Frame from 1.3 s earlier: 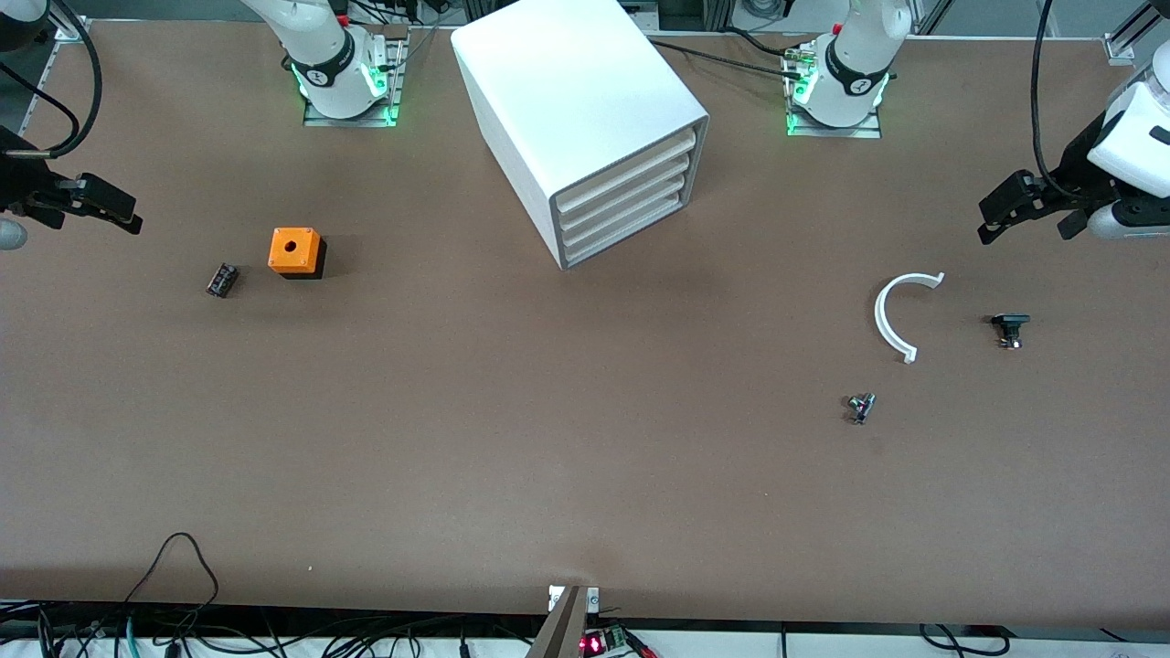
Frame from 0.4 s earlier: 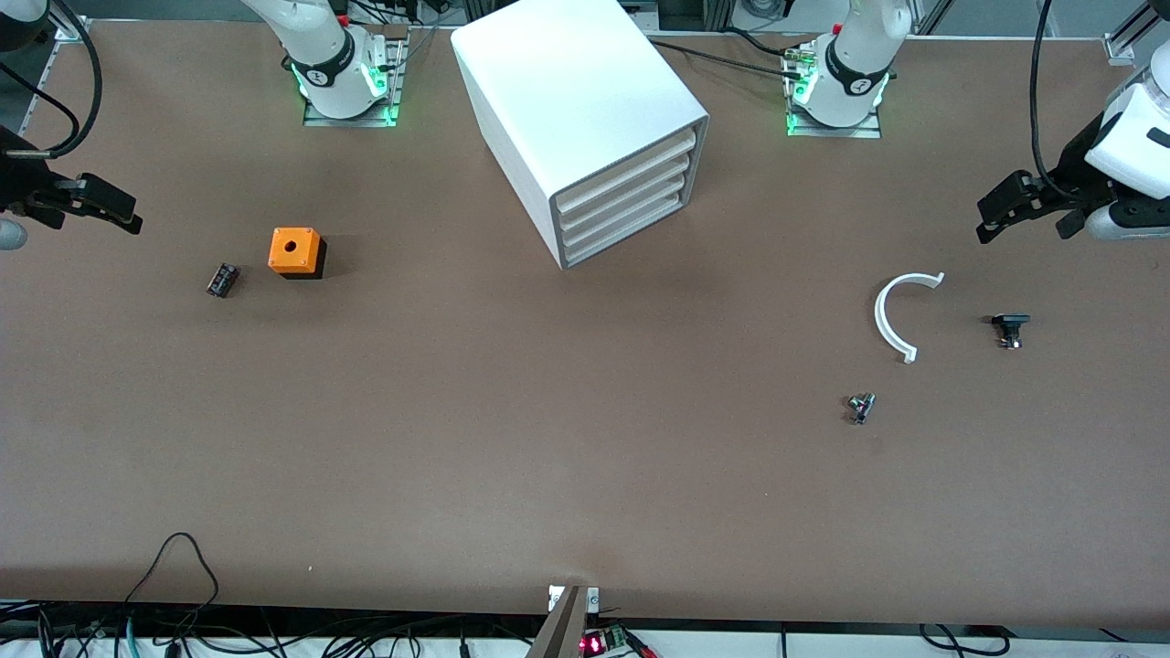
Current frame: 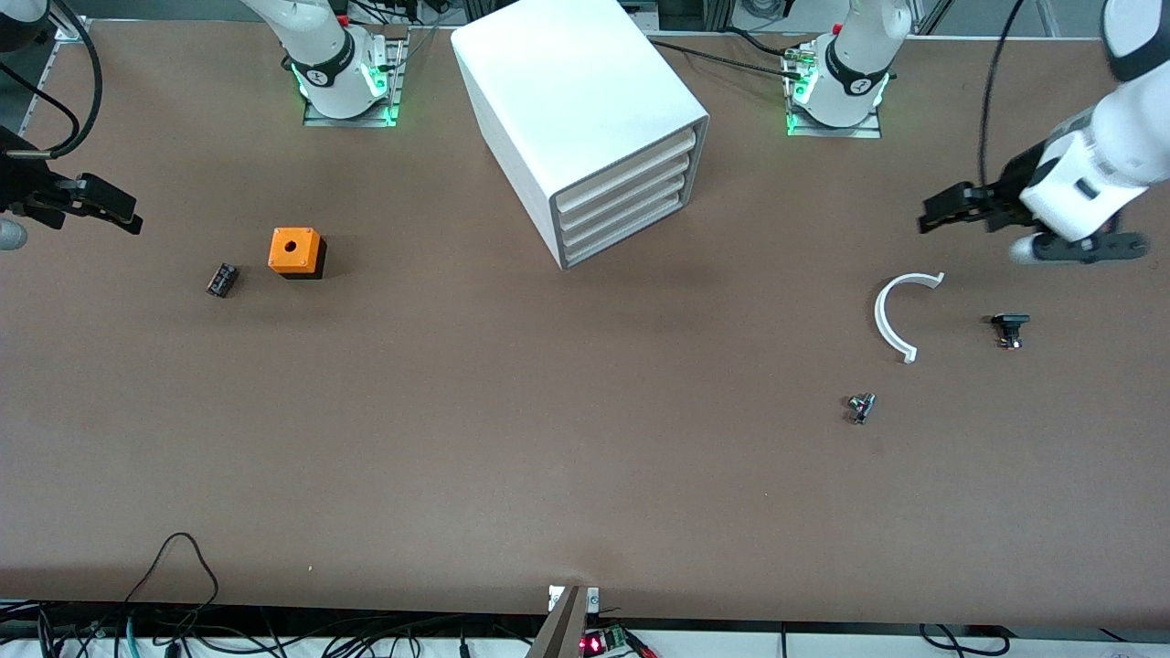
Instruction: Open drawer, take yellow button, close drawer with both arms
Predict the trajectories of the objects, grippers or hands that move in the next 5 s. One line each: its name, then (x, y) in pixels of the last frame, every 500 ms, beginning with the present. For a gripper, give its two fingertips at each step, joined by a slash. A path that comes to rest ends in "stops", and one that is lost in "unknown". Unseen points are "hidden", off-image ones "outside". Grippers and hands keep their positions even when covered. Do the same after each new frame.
white top drawer: (594, 106) (594, 106) (594, 106) (594, 106) (594, 106) (609, 132) (641, 178) (660, 208) stops
yellow-capped push button: hidden hidden hidden hidden hidden hidden (631, 216) (639, 234) stops
robot's left gripper: (928, 226)/(992, 226) (762, 214)/(800, 216) (679, 183)/(708, 186) (654, 161)/(685, 167) (631, 155)/(657, 160) (640, 171)/(654, 174) (690, 229)/(698, 230) (730, 276)/(757, 277) (820, 307)/(863, 313) (963, 239)/(1034, 250) (1001, 236)/(1075, 243)
robot's right gripper: (64, 223)/(136, 228) (68, 224)/(138, 228) (69, 225)/(139, 229) (69, 226)/(140, 230) (72, 227)/(142, 231) (73, 229)/(143, 232) (103, 238)/(170, 238) (214, 244)/(280, 229) (352, 231)/(413, 200) (525, 231)/(562, 180) (615, 270)/(622, 214)

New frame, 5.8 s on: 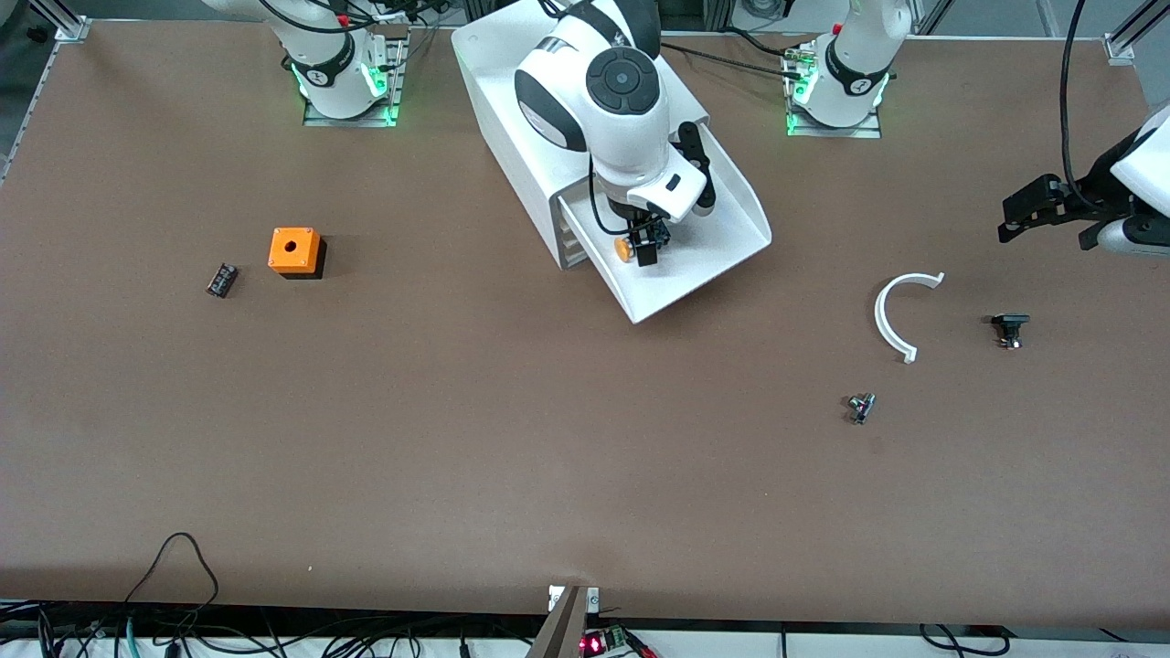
white top drawer: (664, 214) (664, 214) (664, 214) (664, 214) (664, 214) (664, 214) (663, 213) (620, 151) (597, 112) stops
yellow-capped push button: (642, 241) (642, 241) (644, 239) (650, 235) (573, 271) (475, 317) (377, 362) (311, 344) (276, 342) (284, 336) (288, 329)
robot's left gripper: (1003, 236)/(1077, 243) (1003, 236)/(1077, 243) (1004, 236)/(1078, 243) (1006, 236)/(1081, 243) (969, 256)/(1041, 263) (809, 318)/(865, 311) (723, 294)/(770, 276) (659, 236)/(708, 225) (630, 194)/(680, 189) (658, 227)/(708, 217) (792, 288)/(852, 291)
robot's right gripper: (643, 259)/(632, 207) (640, 263)/(631, 216) (643, 254)/(638, 231) (651, 253)/(645, 230) (594, 285)/(594, 257) (484, 344)/(503, 318) (358, 369)/(383, 353) (295, 343)/(320, 336) (258, 340)/(282, 334) (266, 339)/(289, 332) (273, 328)/(295, 322)

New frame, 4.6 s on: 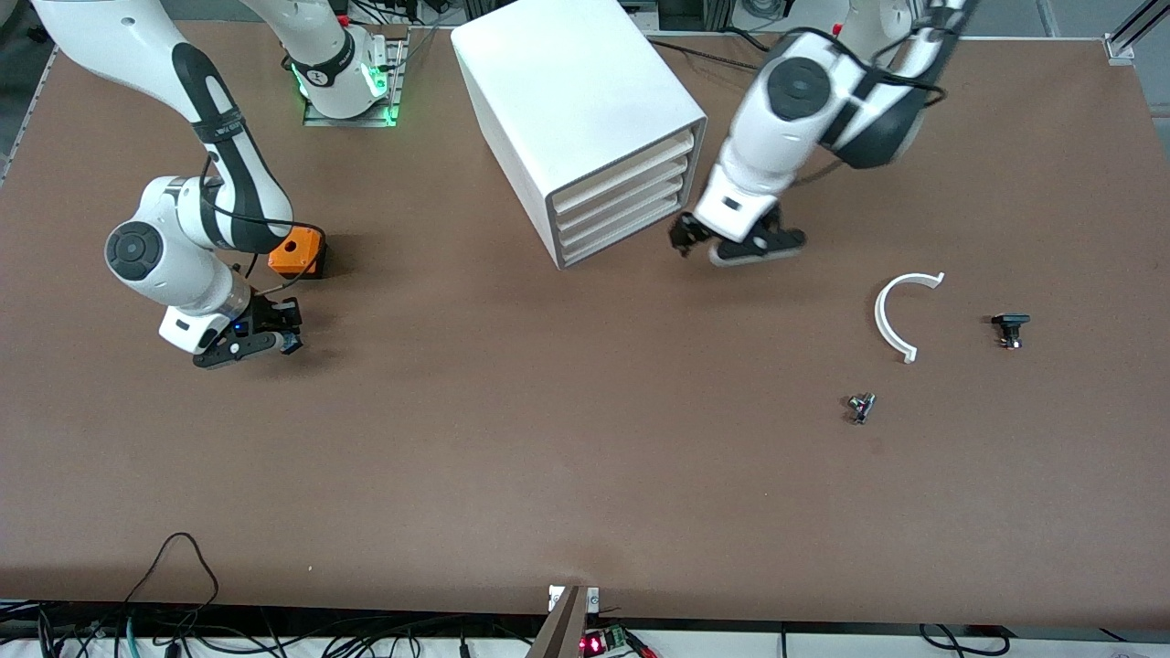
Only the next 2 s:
robot's left gripper: (678, 246)/(729, 237) (823, 282)/(887, 289) (954, 232)/(1029, 254) (961, 226)/(1037, 248) (966, 225)/(1044, 248)
robot's right gripper: (269, 337)/(292, 330) (270, 328)/(295, 321) (249, 329)/(299, 318) (231, 309)/(290, 308) (161, 280)/(237, 280)

